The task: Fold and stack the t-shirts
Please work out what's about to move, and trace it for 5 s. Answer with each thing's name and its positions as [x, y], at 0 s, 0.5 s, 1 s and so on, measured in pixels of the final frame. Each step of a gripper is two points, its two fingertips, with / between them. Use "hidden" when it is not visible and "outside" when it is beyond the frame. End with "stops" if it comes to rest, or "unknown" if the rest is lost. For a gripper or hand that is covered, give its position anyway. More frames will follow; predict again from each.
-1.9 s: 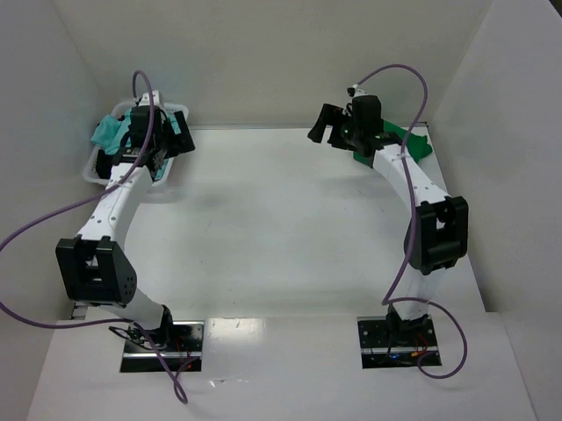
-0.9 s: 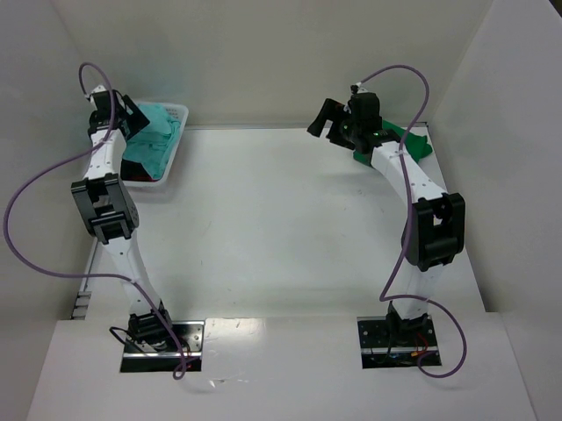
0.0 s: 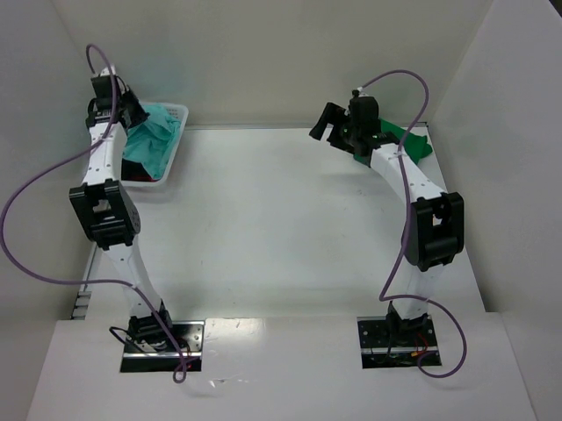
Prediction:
turquoise t-shirt: [145, 139] [246, 163] [309, 191] [257, 161] [258, 163] [279, 189] [288, 200] stops
robot's left gripper: [147, 113]/[147, 113] [251, 56]/[251, 56] [276, 102]/[276, 102] [241, 65]/[241, 65] [282, 103]/[282, 103] [321, 170]/[343, 182] [222, 143]/[248, 139] [203, 143]/[227, 135] [200, 148]/[223, 140] stops
robot's right gripper: [311, 133]/[334, 142] [318, 101]/[342, 108] [352, 103]/[378, 113] [326, 115]/[349, 120] [321, 116]/[347, 121] [375, 102]/[403, 113] [342, 139]/[368, 147] [295, 202]/[319, 200] [292, 209]/[311, 205] [296, 212]/[309, 209] [294, 213]/[303, 211]

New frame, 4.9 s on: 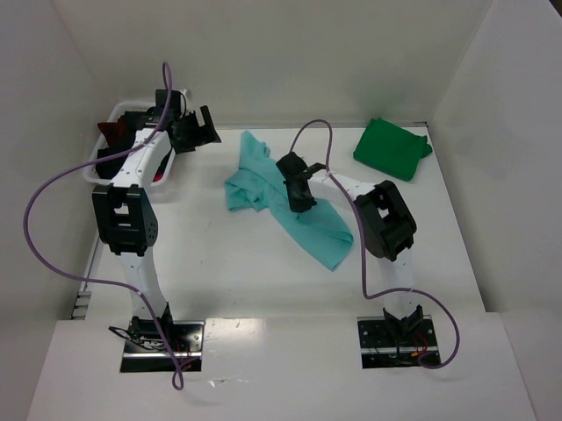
turquoise t-shirt: [288, 200] [288, 200] [288, 200] [288, 200] [288, 200] [288, 200] [280, 157] [264, 107] [260, 139] [280, 223] [280, 232]
robot's left gripper: [196, 148]/[219, 140] [211, 152]/[232, 145] [224, 152]/[243, 147] [232, 141]/[251, 136] [238, 148]/[253, 143] [245, 152]/[251, 150] [244, 142]/[244, 142] [197, 47]/[197, 47] [163, 71]/[163, 71] [154, 98]/[154, 98] [202, 163]/[202, 163]
robot's right gripper: [300, 211]/[300, 211] [310, 190]/[310, 190] [325, 202]/[325, 202] [329, 203]/[329, 203] [332, 202]/[332, 202] [333, 201]/[333, 201] [357, 179]/[357, 179] [376, 115]/[376, 115] [402, 83]/[402, 83] [412, 98]/[412, 98] [367, 166]/[367, 166]

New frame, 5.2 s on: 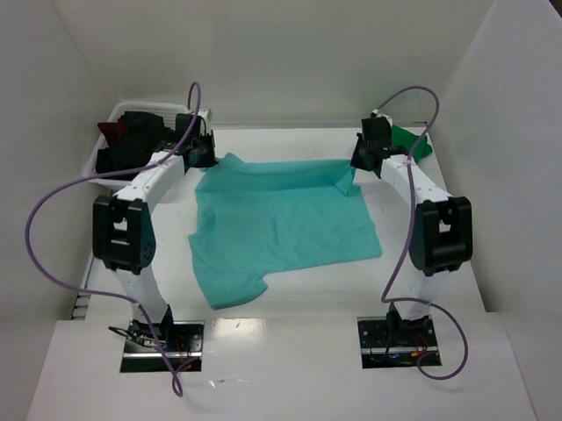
robot's left gripper: [214, 161]/[214, 161] [206, 145]/[229, 143] [211, 157]/[231, 154] [226, 155]/[235, 153] [228, 152]/[228, 152] [222, 134]/[228, 133] [219, 144]/[234, 142] [216, 159]/[233, 156] [222, 145]/[237, 142] [225, 148]/[238, 145] [218, 143]/[236, 140]
robot's right gripper: [358, 162]/[358, 162] [361, 151]/[361, 151] [360, 158]/[360, 158] [361, 158]/[361, 158] [362, 153]/[362, 153] stops

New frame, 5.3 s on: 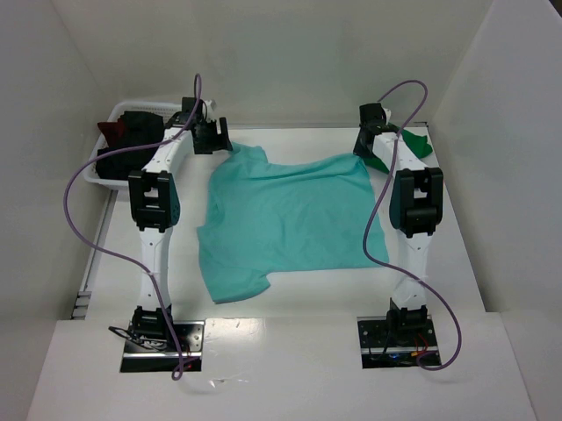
robot's left gripper: [213, 153]/[232, 149] [215, 152]/[233, 149] [225, 148]/[243, 146] [230, 145]/[245, 143] [238, 152]/[246, 151] [244, 151]/[244, 151] [229, 138]/[229, 138] [231, 145]/[241, 142] [235, 149]/[245, 146] [239, 146]/[247, 144] [243, 147]/[243, 147]

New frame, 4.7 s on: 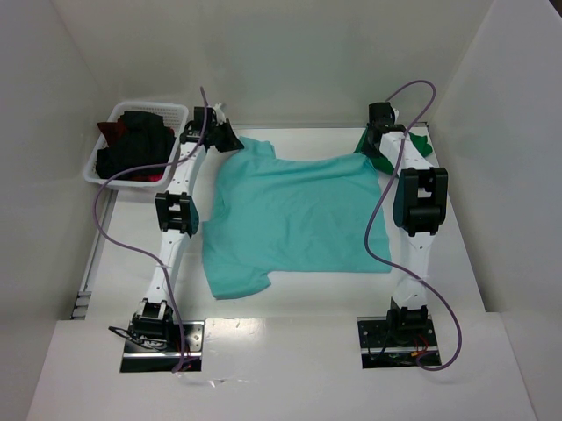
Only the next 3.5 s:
turquoise t-shirt: [288, 218] [287, 205] [281, 193] [286, 190] [288, 192] [286, 204] stops
robot's left gripper: [243, 147]/[243, 147] [217, 123]/[217, 123] [213, 114]/[213, 114] [217, 118]/[217, 118] [218, 120]/[218, 120] [221, 151]/[221, 151] [219, 176]/[219, 176] [217, 173]/[217, 173]
robot's right gripper: [370, 155]/[370, 155] [371, 150]/[371, 150] [368, 148]/[368, 148] [366, 126]/[366, 126] [364, 131]/[364, 131] [365, 159]/[365, 159] [368, 161]/[368, 161] [374, 168]/[374, 168]

